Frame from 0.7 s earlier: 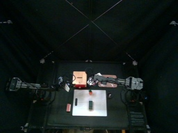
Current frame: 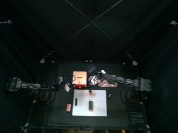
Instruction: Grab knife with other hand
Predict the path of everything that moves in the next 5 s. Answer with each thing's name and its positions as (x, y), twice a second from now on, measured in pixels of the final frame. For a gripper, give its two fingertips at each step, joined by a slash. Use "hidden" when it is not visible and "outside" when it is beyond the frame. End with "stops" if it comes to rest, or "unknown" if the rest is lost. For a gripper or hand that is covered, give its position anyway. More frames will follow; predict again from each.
red plastic knife: (92, 81) (94, 80) (96, 80) (97, 80) (98, 81) (99, 81) (99, 81) (99, 84) (97, 92) (96, 96) (96, 96)
robot's left gripper: (73, 81)/(76, 85) (74, 82)/(76, 86) (74, 82)/(76, 87) (74, 82)/(76, 87) (74, 82)/(76, 87) (75, 83)/(76, 88) (75, 82)/(76, 87) (75, 83)/(77, 89) (80, 90)/(80, 96) (85, 95)/(84, 101) (88, 94)/(88, 100)
robot's right gripper: (95, 78)/(95, 78) (97, 79)/(98, 79) (99, 79)/(100, 79) (102, 80)/(102, 80) (104, 81)/(104, 80) (104, 82)/(104, 81) (104, 82)/(104, 81) (104, 83)/(104, 82) (103, 94)/(103, 93) (101, 96)/(101, 95) (101, 95)/(101, 94)

